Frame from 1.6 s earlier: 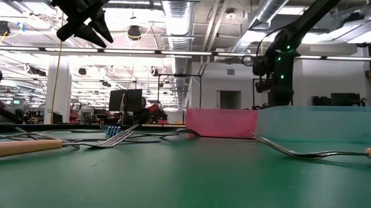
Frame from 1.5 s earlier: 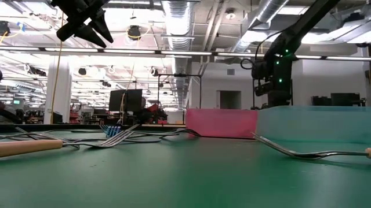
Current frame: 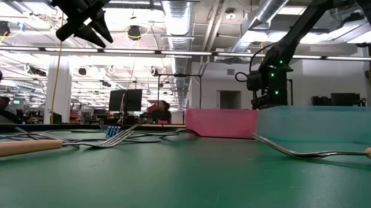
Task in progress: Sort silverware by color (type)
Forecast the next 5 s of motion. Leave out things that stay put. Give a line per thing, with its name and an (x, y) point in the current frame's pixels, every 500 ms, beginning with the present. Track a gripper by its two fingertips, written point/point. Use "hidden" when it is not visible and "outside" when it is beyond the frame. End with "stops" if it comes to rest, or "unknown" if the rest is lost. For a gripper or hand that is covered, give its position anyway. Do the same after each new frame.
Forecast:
robot's right gripper: (280, 134)/(280, 134) (284, 133)/(284, 133) (285, 133)/(286, 132) (286, 132)/(287, 132) (265, 101)/(267, 101) (235, 60)/(237, 64) (212, 34)/(214, 42) (212, 38)/(215, 51) (276, 45)/(276, 61) (314, 68)/(310, 82) (236, 113)/(239, 116)

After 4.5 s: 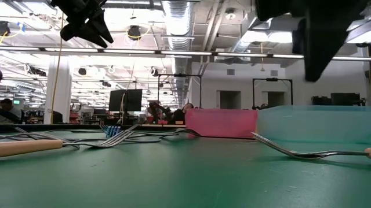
silver metal fork: (207, 135) (207, 135) (207, 135) (207, 135) (207, 135) (207, 135) (207, 135) (210, 133) (213, 129) (208, 111) (199, 74)
robot's left gripper: (107, 47)/(112, 43) (108, 50)/(114, 46) (111, 55)/(116, 51) stops
robot's right gripper: (314, 68)/(310, 82) (236, 113)/(239, 116) (203, 117)/(208, 120) (192, 115)/(196, 118) (193, 133)/(197, 132) (209, 146)/(211, 143) (214, 147)/(215, 146) (213, 144)/(213, 144) (201, 129)/(202, 129) (206, 129)/(206, 129) (204, 91)/(205, 91)

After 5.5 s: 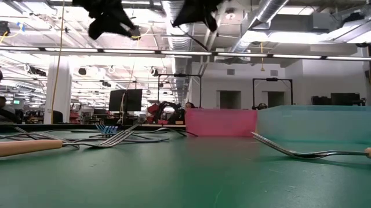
silver metal fork: (189, 36) hidden hidden hidden hidden hidden hidden (172, 14) (168, 18) (162, 25) (167, 22)
robot's left gripper: (133, 34)/(136, 28) outside outside outside outside outside (175, 4)/(175, 4) (172, 18)/(172, 18) (165, 28)/(165, 28) (164, 30)/(164, 30) (172, 20)/(172, 20)
robot's right gripper: (171, 19)/(171, 20) outside outside outside outside outside outside outside/(172, 6) (175, 4)/(180, 10) (176, 2)/(180, 7) (170, 11)/(173, 16)

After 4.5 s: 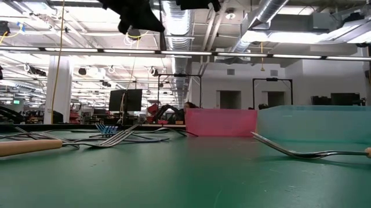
silver metal fork: (162, 25) (167, 22) (175, 29) (178, 28) (181, 25) (181, 25) (226, 24) (289, 51) (305, 83) hidden hidden
robot's left gripper: (164, 30)/(164, 30) (172, 20)/(172, 20) (180, 40)/(180, 40) (180, 34)/(180, 34) (184, 28)/(184, 28) (182, 33)/(182, 33) (164, 34)/(165, 32) (154, 25)/(156, 24) (154, 29)/(156, 27) stops
robot's right gripper: (176, 2)/(180, 7) (170, 11)/(173, 16) (171, 14)/(175, 19) (175, 20)/(178, 24) (175, 19)/(176, 22) (177, 22)/(177, 22) (225, 28)/(225, 29) (283, 48)/(283, 48) (307, 87)/(307, 87) (327, 106)/(327, 106) (328, 119)/(328, 119)

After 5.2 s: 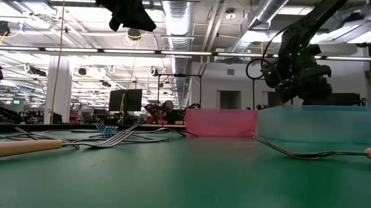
robot's left gripper: (153, 30)/(155, 29) (152, 31)/(155, 29) (152, 31)/(155, 29) (152, 32)/(154, 30) (152, 32)/(154, 30) (152, 32)/(154, 30) (152, 32)/(155, 30) (146, 42)/(149, 40) (139, 50)/(141, 49) stops
robot's right gripper: (331, 122)/(331, 123) (330, 128)/(330, 128) (325, 133)/(325, 133) (330, 139)/(330, 139) (331, 139)/(331, 139) (330, 138)/(331, 140) (310, 117)/(311, 120) (288, 80)/(288, 84) (300, 47)/(300, 54) (368, 22)/outside outside

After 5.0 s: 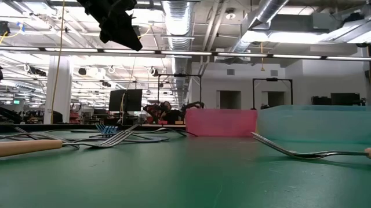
wooden-handled fork: (319, 150) (319, 150) (319, 150) (319, 150) (319, 150) (318, 150) (316, 150) (316, 144) (317, 119) (282, 107) (246, 96)
wooden-handled fork: (318, 153) (318, 153) (318, 153) (318, 153) (318, 153) (317, 152) (315, 151) (303, 149) (261, 144) stops
wooden-handled fork: hidden hidden hidden hidden hidden hidden hidden hidden (271, 128) (252, 131) (233, 134)
robot's right gripper: outside outside outside outside outside outside outside outside (333, 124)/(325, 123) (272, 98)/(268, 98) (242, 98)/(243, 100)

